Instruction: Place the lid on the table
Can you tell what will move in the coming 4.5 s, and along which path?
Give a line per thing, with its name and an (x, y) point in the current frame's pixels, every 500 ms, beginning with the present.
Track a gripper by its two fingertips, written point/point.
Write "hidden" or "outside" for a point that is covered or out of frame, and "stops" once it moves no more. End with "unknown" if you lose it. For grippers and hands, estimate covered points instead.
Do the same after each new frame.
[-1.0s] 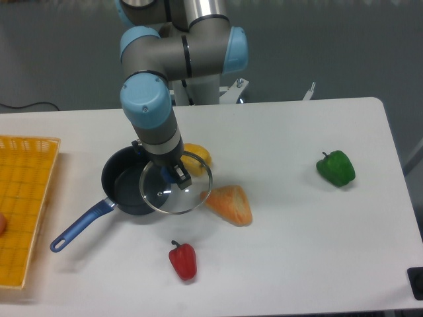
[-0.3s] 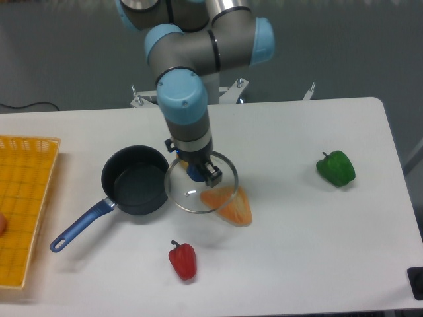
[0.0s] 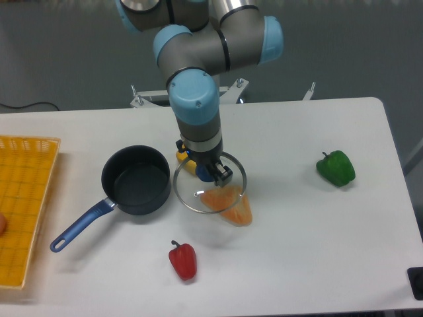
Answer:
glass lid with blue knob: (210, 182) (235, 184) (266, 188) (289, 192) (295, 192) (295, 194) stops
gripper: (218, 180)/(203, 165) (242, 182)/(227, 167) (277, 186)/(262, 170) (299, 193)/(285, 177) (304, 193)/(290, 178) (305, 195)/(291, 179) (304, 197)/(290, 182) (303, 198)/(290, 182) (305, 199)/(288, 180) (305, 201)/(287, 180)

